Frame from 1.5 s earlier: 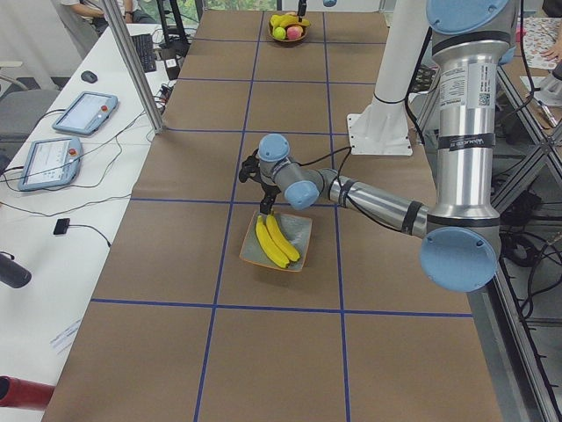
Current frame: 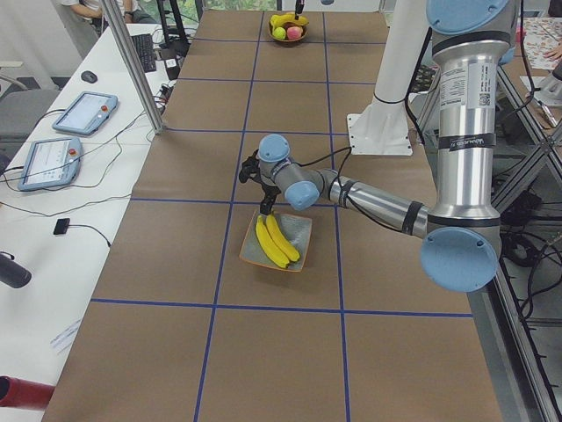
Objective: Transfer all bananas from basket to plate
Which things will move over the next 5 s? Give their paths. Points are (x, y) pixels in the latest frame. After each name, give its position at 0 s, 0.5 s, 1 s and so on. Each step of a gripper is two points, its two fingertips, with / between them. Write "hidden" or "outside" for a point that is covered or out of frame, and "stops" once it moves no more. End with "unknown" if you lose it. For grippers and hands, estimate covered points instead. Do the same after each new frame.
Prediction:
yellow banana: (292, 19) (278, 13) (264, 7) (254, 17) (257, 44) (266, 72) hidden hidden hidden (266, 84) (267, 85)
robot's left gripper: (268, 212)/(278, 191) (268, 212)/(278, 191) (267, 209)/(277, 188) (258, 186)/(267, 165) (258, 146)/(262, 125) (258, 115)/(260, 94) (257, 100)/(259, 79) (258, 92)/(258, 70) (261, 90)/(260, 68) (263, 88)/(262, 68) (266, 83)/(265, 73)
robot's right gripper: (298, 21)/(297, 18) (289, 13)/(289, 11) (272, 6)/(272, 4) (260, 16)/(260, 15) (261, 43)/(261, 42) (270, 72)/(270, 71) (275, 81)/(275, 80) stops

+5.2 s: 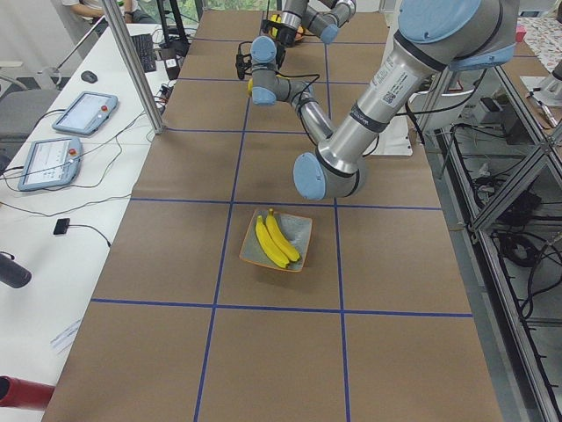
yellow banana: (268, 86) (264, 102) (261, 123) (265, 148) (277, 165) (284, 181) (290, 194) (291, 205) (292, 215) (291, 220) (291, 225)
robot's left gripper: (266, 84)/(265, 74) (263, 94)/(263, 84) (256, 119)/(257, 109) (264, 154)/(268, 144) (271, 165)/(278, 158) (281, 187)/(289, 183) (284, 197)/(293, 194) (284, 209)/(293, 206) (285, 216)/(294, 213) (285, 220)/(295, 217) (283, 225)/(292, 222)
robot's right gripper: (274, 75)/(275, 77) (271, 69)/(274, 72) (265, 62)/(269, 64) (261, 56)/(267, 57) stops

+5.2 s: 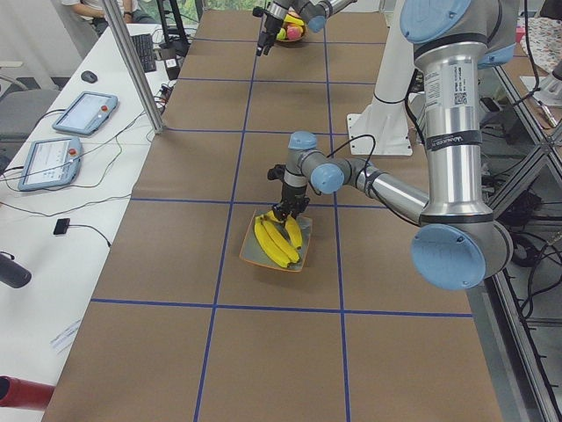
robot's left gripper: (283, 227)/(292, 223) (281, 227)/(292, 223) (278, 218)/(299, 209) (279, 201)/(296, 188) (277, 187)/(290, 172) stops
robot's right gripper: (259, 57)/(266, 55) (259, 56)/(266, 55) (258, 54)/(265, 53) (259, 44)/(265, 42) (271, 30)/(274, 25) (280, 18)/(280, 12) (288, 16)/(286, 10) (294, 18)/(292, 13) stops

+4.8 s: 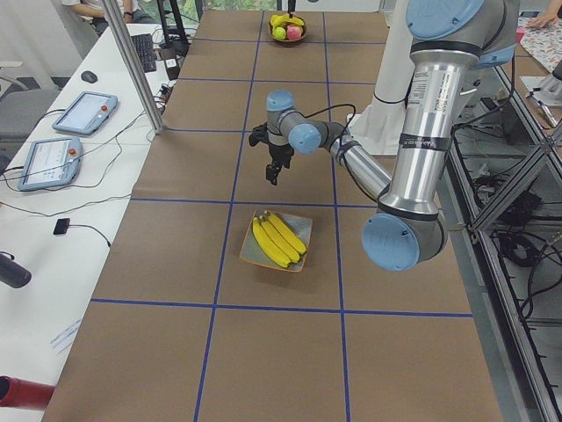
bright yellow curved banana: (288, 20) (288, 20) (288, 20) (287, 19) (285, 17) (283, 15) (278, 10) (263, 16) (255, 31) (253, 54) (251, 77)
robot's left gripper: (274, 184)/(287, 169) (274, 184)/(286, 169) (274, 185)/(286, 169) (274, 185)/(286, 169) (274, 185)/(286, 169) (274, 184)/(286, 169) (274, 182)/(286, 166) (267, 163)/(279, 148) (260, 145)/(272, 129) (260, 130)/(271, 114) (264, 120)/(274, 103)
robot's right gripper: (292, 19)/(291, 15) (291, 19)/(289, 15) (290, 20)/(289, 16) (289, 21)/(288, 19) (287, 20)/(286, 18) (284, 15)/(284, 13) (280, 9)/(280, 8) (266, 12)/(266, 12) (251, 28)/(252, 28) (247, 55)/(248, 54) (252, 77)/(254, 76)

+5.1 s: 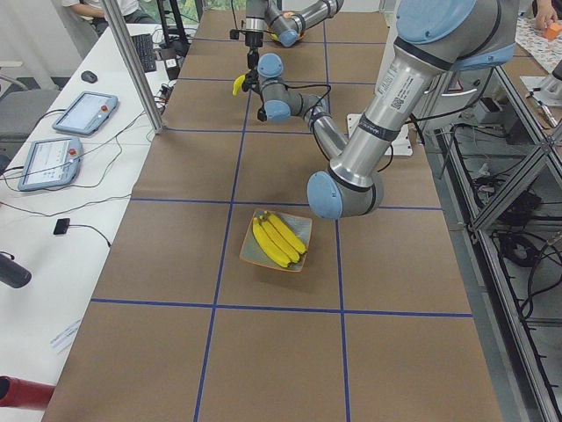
bright yellow curved banana: (250, 81) (252, 88) (254, 94) (256, 94) (257, 93) (259, 94) (260, 98) (262, 114) (267, 132) (273, 168) (276, 192)
robot's left gripper: (265, 119)/(276, 102) (273, 111)/(283, 93) (274, 107)/(284, 90) (274, 106)/(284, 89) (275, 105)/(284, 89) (277, 101)/(281, 94) (279, 106)/(282, 98) (278, 124)/(282, 117) (281, 143)/(286, 139) (287, 176)/(291, 173) (293, 206)/(297, 203)
robot's right gripper: (253, 79)/(255, 79) (256, 89)/(258, 88) (259, 93)/(261, 93) (260, 92)/(263, 93) (264, 91)/(266, 92) (265, 90)/(267, 91) (266, 82)/(270, 85) (265, 76)/(270, 79) stops

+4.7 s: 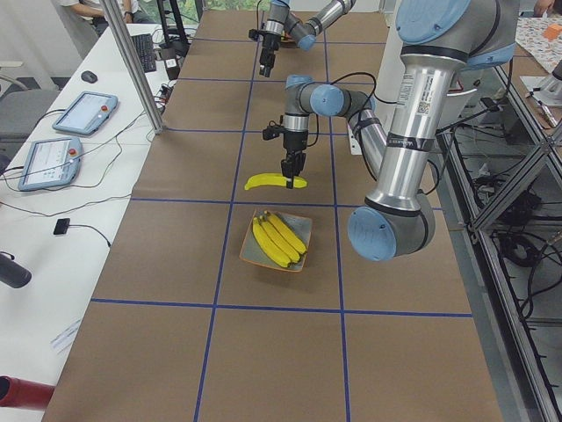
bright yellow curved banana: (275, 181) (276, 199) (277, 216) (279, 231) (279, 239) (280, 244) stops
robot's left gripper: (290, 189)/(294, 186) (293, 216)/(297, 213) (293, 231)/(297, 228) (295, 234)/(298, 231) (295, 235)/(298, 231) (292, 234)/(299, 229) (291, 226)/(298, 219) (285, 198)/(292, 188) (260, 179)/(268, 162) (234, 186)/(241, 163) (217, 212)/(224, 187)
robot's right gripper: (263, 76)/(268, 78) (262, 76)/(267, 78) (262, 76)/(267, 78) (262, 76)/(267, 78) (262, 76)/(267, 78) (262, 76)/(267, 78) (262, 75)/(267, 77) (260, 66)/(266, 68) (255, 45)/(260, 45) (252, 25)/(254, 22) (252, 9)/(253, 3)

